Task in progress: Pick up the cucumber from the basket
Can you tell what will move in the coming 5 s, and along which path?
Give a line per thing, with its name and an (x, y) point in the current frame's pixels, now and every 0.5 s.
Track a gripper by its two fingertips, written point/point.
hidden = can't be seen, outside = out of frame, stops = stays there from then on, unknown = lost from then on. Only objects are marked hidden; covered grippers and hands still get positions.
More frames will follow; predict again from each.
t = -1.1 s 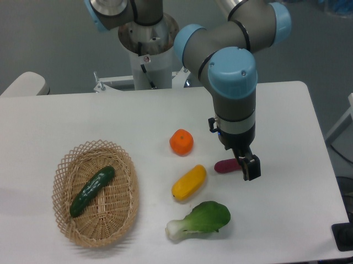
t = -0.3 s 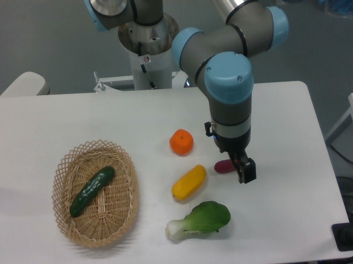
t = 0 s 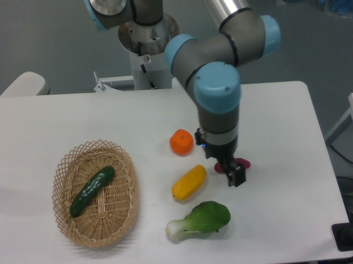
dark green cucumber: (92, 191) (92, 191) (92, 191) (92, 191) (92, 191) (92, 191) (92, 191) (101, 192) (124, 193) (146, 195) (213, 182)
gripper: (232, 182)/(211, 157) (187, 188)/(160, 169) (135, 181)/(108, 165) (108, 179)/(82, 167) (106, 187)/(81, 174) (102, 192)/(79, 177) (99, 192)/(83, 182) (93, 190)/(88, 187) (89, 197)/(85, 194) (145, 193)/(141, 190) (217, 180)/(213, 175)

